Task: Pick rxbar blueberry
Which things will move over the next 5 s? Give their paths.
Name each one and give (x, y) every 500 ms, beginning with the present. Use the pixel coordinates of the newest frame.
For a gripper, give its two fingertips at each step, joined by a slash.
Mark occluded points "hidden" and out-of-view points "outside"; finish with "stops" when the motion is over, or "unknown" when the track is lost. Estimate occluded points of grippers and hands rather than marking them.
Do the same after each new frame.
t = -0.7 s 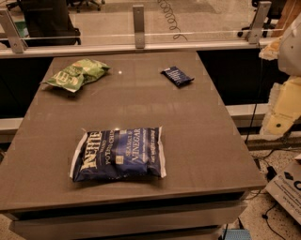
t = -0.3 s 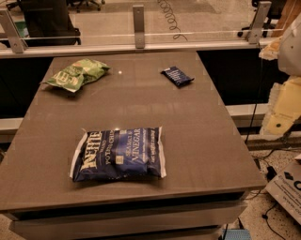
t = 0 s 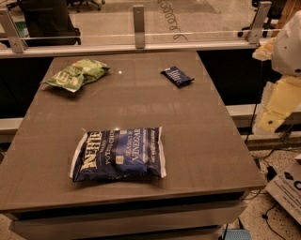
robot gripper: (260, 133)/(254, 56) (235, 113)/(235, 46) (220, 101)/(226, 43) (214, 96)/(222, 44) (210, 93)/(219, 44) (200, 87)/(212, 45) (189, 86)/(203, 49) (180, 89)/(194, 55) (174, 94)/(187, 61) (172, 95)/(183, 68) (172, 93)/(181, 70)

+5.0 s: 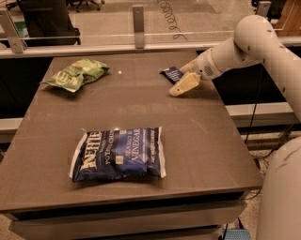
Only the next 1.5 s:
robot gripper: (172, 93)/(181, 70) (174, 89)/(180, 71) (176, 86)/(180, 72) (177, 83)/(179, 73)

